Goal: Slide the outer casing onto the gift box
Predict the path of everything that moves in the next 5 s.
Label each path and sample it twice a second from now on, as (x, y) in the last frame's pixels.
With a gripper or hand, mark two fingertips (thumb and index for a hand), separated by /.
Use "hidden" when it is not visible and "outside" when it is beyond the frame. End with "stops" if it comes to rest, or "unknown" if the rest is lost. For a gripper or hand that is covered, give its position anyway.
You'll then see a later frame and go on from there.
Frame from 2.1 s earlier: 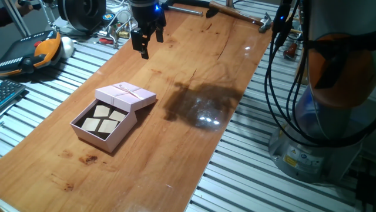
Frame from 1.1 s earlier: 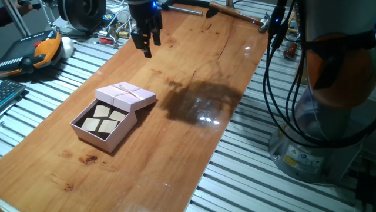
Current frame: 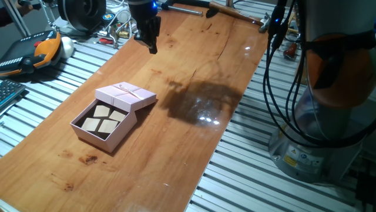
operator's hand: (28, 5)/(32, 7) (29, 5)/(33, 8) (30, 6)/(35, 9) (32, 6)/(37, 9) (33, 5)/(38, 8) (32, 8)/(37, 10) (32, 9)/(37, 12) (31, 10)/(37, 13) (31, 12)/(36, 14) (30, 9)/(35, 12) (29, 6)/(34, 8)
gripper: (154, 53)/(154, 53) (155, 54)/(155, 54) (157, 56)/(157, 56) (160, 54)/(160, 54) (162, 54)/(162, 54) (157, 58)/(157, 58) (156, 61)/(156, 61) (153, 65)/(153, 65) stops

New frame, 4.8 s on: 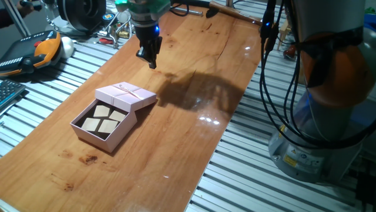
operator's hand: (29, 6)/(34, 8) outside outside outside outside (19, 6)/(22, 9) stops
gripper: (153, 67)/(153, 67) (153, 67)/(153, 67) (153, 67)/(153, 67) (151, 71)/(151, 71) (151, 74)/(151, 74) (151, 77)/(151, 77) (150, 79)/(150, 79) (149, 81)/(149, 81) (147, 84)/(147, 84) (147, 87)/(147, 87) (147, 89)/(147, 89)

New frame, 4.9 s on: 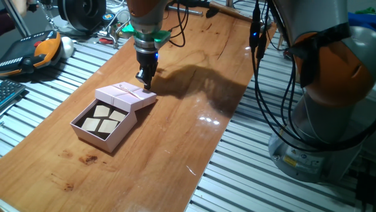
pink gift box lid with ribbon: (126, 96) (126, 96) (125, 97) (124, 98) (123, 99) (122, 100) (122, 101) (120, 102) (119, 104) stops
gripper: (147, 88)/(147, 88) (146, 89)/(146, 89) (144, 90)/(144, 90) (144, 91)/(144, 91) (143, 91)/(143, 91) (142, 92)/(142, 92) (141, 93)/(141, 93) (140, 94)/(140, 94) (139, 95)/(139, 95) stops

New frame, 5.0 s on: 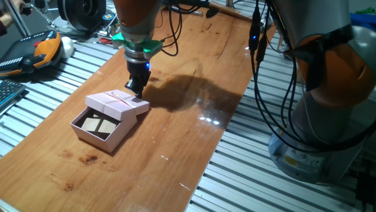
pink gift box lid with ribbon: (117, 105) (117, 105) (115, 105) (114, 106) (112, 107) (111, 107) (109, 109) (107, 111) (106, 112) stops
gripper: (138, 98)/(138, 98) (137, 99)/(137, 99) (136, 98)/(136, 98) (135, 97)/(135, 97) (134, 96)/(134, 96) (133, 95)/(133, 95) (131, 96)/(131, 96) (130, 98)/(130, 98) stops

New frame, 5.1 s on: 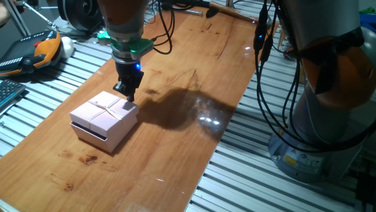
gripper: (130, 100)/(130, 100) (130, 100)/(130, 100) (130, 100)/(130, 100) (130, 100)/(130, 100) (129, 99)/(129, 99) (125, 100)/(125, 100) (123, 100)/(123, 100) (122, 99)/(122, 99) stops

